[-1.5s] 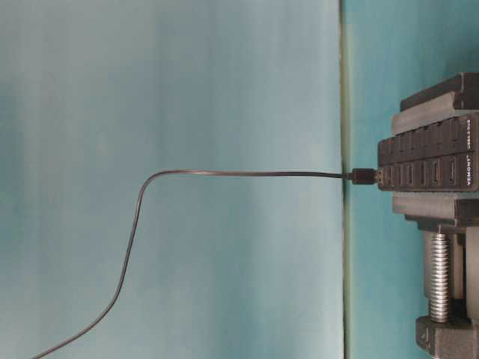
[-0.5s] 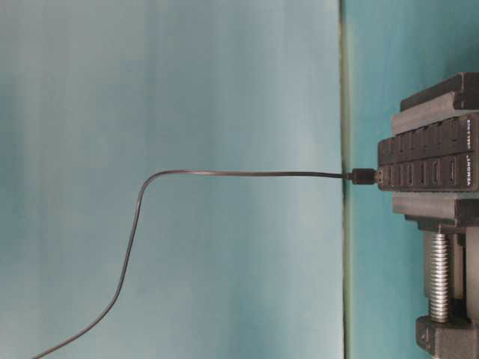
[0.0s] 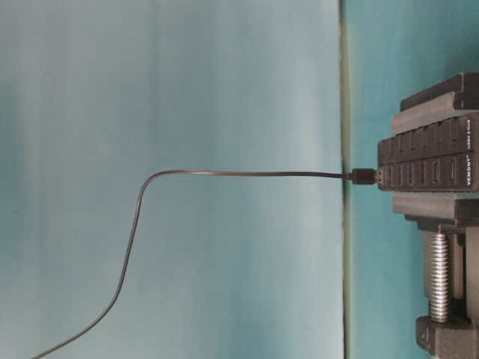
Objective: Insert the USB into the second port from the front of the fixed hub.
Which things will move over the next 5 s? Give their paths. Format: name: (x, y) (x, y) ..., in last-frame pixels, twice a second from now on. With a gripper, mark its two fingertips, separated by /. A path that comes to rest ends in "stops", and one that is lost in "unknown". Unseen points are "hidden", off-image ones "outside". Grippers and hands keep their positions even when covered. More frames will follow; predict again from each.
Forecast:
robot's right gripper: outside outside (297, 39)/(296, 39) (316, 88)/(316, 88) (329, 121)/(329, 121) (334, 134)/(334, 134) (338, 140)/(337, 140) (334, 146)/(333, 146) (341, 155)/(328, 154) (361, 158)/(330, 155) (365, 178)/(334, 173)

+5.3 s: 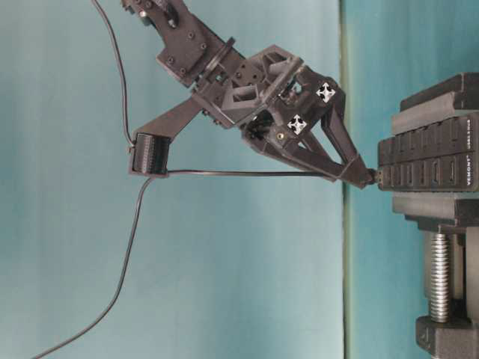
black USB plug with cable: (366, 177) (366, 177) (366, 177) (362, 177) (342, 178) (314, 175) (309, 174) (305, 174) (302, 176) (318, 177) (339, 177)
robot's right gripper: (365, 178)/(335, 172) (361, 176)/(342, 173) (356, 170)/(354, 169) (356, 170)/(354, 169) (345, 171)/(343, 171) (302, 166)/(300, 166) (289, 167)/(287, 167) (289, 163)/(287, 163) (290, 166)/(288, 166) (293, 166)/(292, 167) (329, 166)/(327, 167)

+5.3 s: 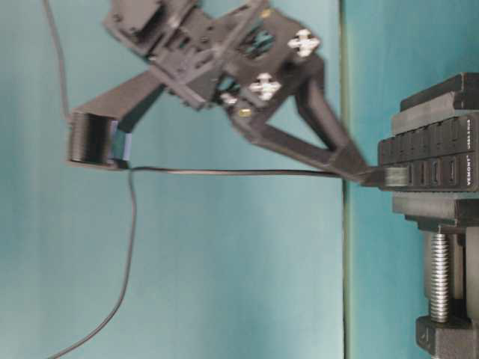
black USB plug with cable: (376, 177) (399, 173) (404, 171) (410, 171) (416, 172) (419, 173) (424, 173) stops
robot's right gripper: (364, 166)/(362, 166) (386, 161)/(383, 161) (388, 161)/(385, 161) (400, 159)/(397, 160) (407, 159)/(404, 160) (419, 151)/(416, 152) (434, 147)/(430, 147) (438, 142)/(435, 143) (441, 147)/(433, 148) (464, 147)/(417, 151) (438, 147)/(396, 152)

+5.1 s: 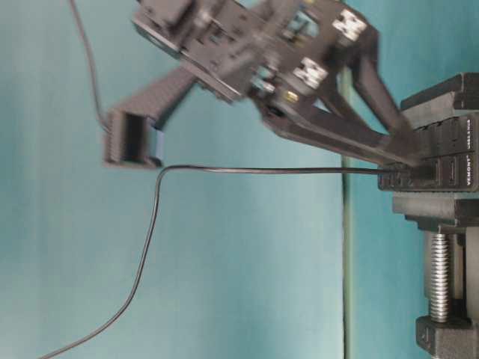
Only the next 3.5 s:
robot's right gripper: (428, 143)/(387, 150) (380, 116)/(349, 128) (345, 86)/(321, 104) (333, 77)/(312, 97) (334, 77)/(312, 96) (334, 77)/(312, 97) (336, 75)/(314, 95) (339, 72)/(317, 93)

